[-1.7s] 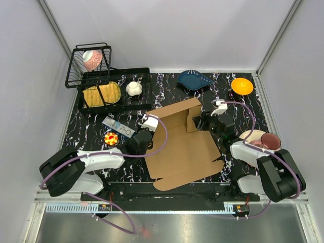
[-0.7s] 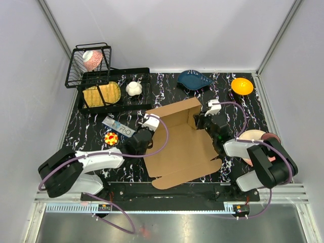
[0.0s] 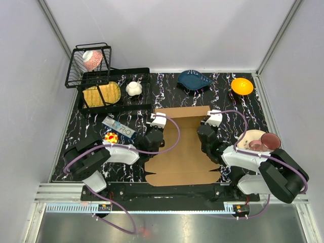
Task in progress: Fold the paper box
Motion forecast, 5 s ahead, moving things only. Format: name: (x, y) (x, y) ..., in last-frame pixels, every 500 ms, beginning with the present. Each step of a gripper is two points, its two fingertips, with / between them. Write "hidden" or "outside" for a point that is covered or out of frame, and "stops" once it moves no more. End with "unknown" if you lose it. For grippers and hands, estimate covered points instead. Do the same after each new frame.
brown cardboard box: (182, 144) (180, 141) (177, 136) (173, 135) (169, 139) (168, 140) (168, 140) (168, 140) (168, 139) (170, 137) (174, 134)
robot's left gripper: (156, 121)/(156, 121) (156, 122)/(157, 123) (156, 130)/(157, 131) (147, 123)/(156, 125) (132, 111)/(148, 111) (132, 94)/(148, 96) (138, 101)/(151, 102) stops
robot's right gripper: (205, 123)/(207, 123) (208, 124)/(210, 124) (208, 128)/(209, 129) (207, 128)/(208, 129) (198, 127)/(199, 127) (195, 126)/(196, 126) (195, 126)/(196, 126) (191, 132)/(202, 132) (191, 129)/(204, 129) (192, 127)/(205, 127) (195, 119)/(208, 122)

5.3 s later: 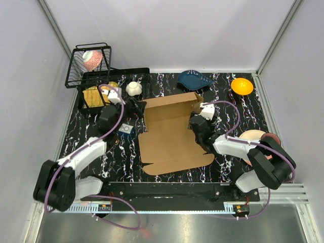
brown cardboard box: (174, 133) (174, 133) (174, 133) (175, 134) (174, 138) (174, 138) (174, 138) (174, 138) (170, 139) (167, 141) (165, 143)
robot's left gripper: (132, 102)/(145, 101) (137, 119)/(151, 120) (137, 118)/(151, 118) (145, 116)/(146, 116) stops
robot's right gripper: (194, 119)/(208, 122) (195, 120)/(208, 122) (195, 121)/(209, 123) (196, 122)/(210, 123) (216, 115)/(224, 118) (227, 119)/(235, 126) (214, 113)/(221, 118) (207, 115)/(214, 119) (199, 118)/(207, 120) (193, 120)/(201, 120) (195, 125)/(203, 124)

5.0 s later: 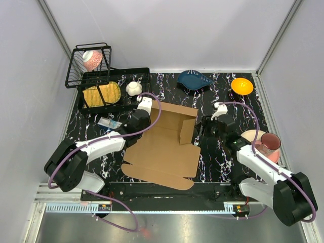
brown cardboard box: (165, 143) (165, 146) (165, 146) (170, 145) (170, 145) (171, 145) (171, 144) (172, 144) (174, 141) (176, 140) (177, 140)
robot's left gripper: (145, 117)/(145, 117) (147, 118)/(147, 118) (147, 117)/(147, 117) (149, 117)/(149, 117) stops
robot's right gripper: (195, 126)/(203, 125) (195, 131)/(204, 130) (195, 135)/(203, 134) (193, 136)/(202, 135) (195, 133)/(205, 132) (214, 129)/(224, 131) (211, 133)/(221, 136) (199, 132)/(210, 134) (195, 120)/(208, 121) (192, 118)/(204, 118) (201, 115)/(202, 115)

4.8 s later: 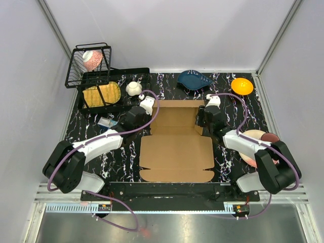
brown cardboard box: (177, 140) (177, 140) (178, 139) (178, 140) (176, 144) (174, 147) (175, 144) stops
robot's left gripper: (151, 119)/(151, 119) (152, 119)/(152, 119) (151, 119)/(151, 119) (152, 120)/(152, 120) (152, 120)/(152, 120) (151, 120)/(151, 120) (149, 122)/(149, 122) (149, 122)/(149, 122) (151, 121)/(151, 121) (143, 119)/(154, 121) (137, 106)/(151, 109)
robot's right gripper: (197, 116)/(203, 116) (201, 115)/(203, 115) (202, 116)/(202, 116) (203, 120)/(204, 120) (198, 126)/(210, 127) (192, 125)/(208, 125) (198, 122)/(213, 121) (196, 112)/(211, 115) (201, 111)/(207, 113) stops

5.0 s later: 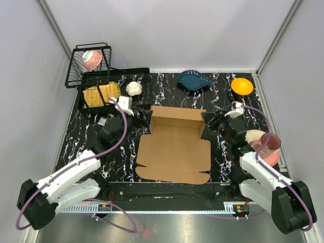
robot's left gripper: (136, 107)/(151, 110) (150, 108)/(158, 109) (153, 106)/(154, 106) (154, 106)/(155, 106) (154, 109)/(157, 109) (157, 111)/(158, 111) (155, 111)/(159, 111) (150, 111)/(158, 111) (147, 109)/(155, 109) (145, 107)/(152, 107) (132, 128)/(143, 129)
robot's right gripper: (203, 113)/(207, 114) (203, 113)/(206, 114) (204, 112)/(207, 113) (205, 111)/(207, 112) (206, 116)/(208, 117) (205, 117)/(207, 118) (205, 118)/(208, 120) (203, 118)/(206, 120) stops

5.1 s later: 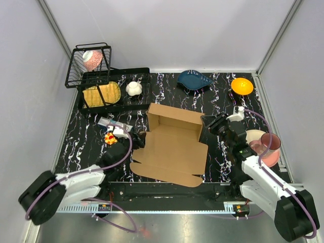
robot's left gripper: (132, 131)/(145, 132) (139, 117)/(155, 118) (145, 123)/(155, 125) (142, 119)/(155, 120) (149, 111)/(153, 111) (150, 109)/(150, 109) (147, 106)/(155, 107) (147, 111)/(154, 111) (147, 117)/(148, 117) (147, 117)/(148, 117) (139, 119)/(151, 119)
robot's right gripper: (202, 118)/(205, 120) (200, 117)/(203, 119) (199, 117)/(202, 119) (198, 116)/(201, 118) (198, 116)/(201, 118) (197, 116)/(200, 118) (197, 116)/(200, 118) (196, 115)/(199, 117) (196, 115)/(199, 117) (196, 116)/(198, 117) (196, 118)/(202, 120)

